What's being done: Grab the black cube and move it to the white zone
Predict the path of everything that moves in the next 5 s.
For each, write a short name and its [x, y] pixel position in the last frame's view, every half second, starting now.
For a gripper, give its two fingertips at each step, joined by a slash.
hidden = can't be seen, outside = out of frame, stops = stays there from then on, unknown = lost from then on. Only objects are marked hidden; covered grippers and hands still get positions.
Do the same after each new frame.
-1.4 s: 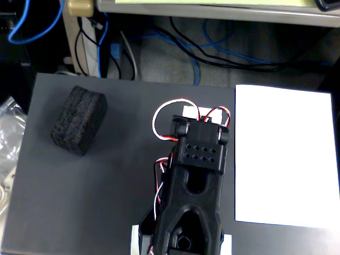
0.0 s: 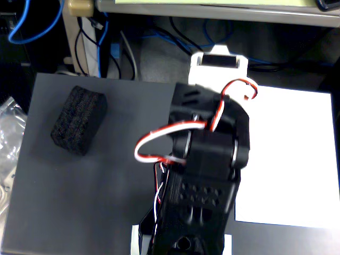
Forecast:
black foam cube: [79, 121] [79, 121] [79, 121] [79, 121] [79, 121] [79, 121] [80, 121] [98, 118] [40, 99] [225, 53] [305, 59]
white robot gripper: [219, 47]/[218, 53] [157, 55]/[161, 59] [95, 95]/[110, 101] [76, 62]/[127, 79] [58, 82]/[116, 93] [40, 101]/[105, 107] [51, 128]/[109, 128] [80, 128]/[112, 127] [22, 108]/[54, 116] [214, 52]/[226, 77] [300, 41]/[303, 76]

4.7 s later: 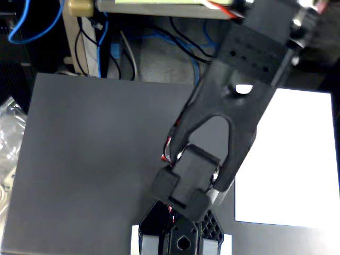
black foam cube: [299, 35] [309, 74] [301, 128] [306, 143] stops
white robot gripper: [291, 29]/[295, 62] [305, 49]/[308, 85] [300, 98]/[296, 134] [299, 108]/[296, 151] [308, 84]/[307, 133] [325, 56]/[322, 105] outside [225, 36]/[224, 47] [217, 47]/[216, 56] [202, 125]/[202, 131] [199, 132]/[199, 137]

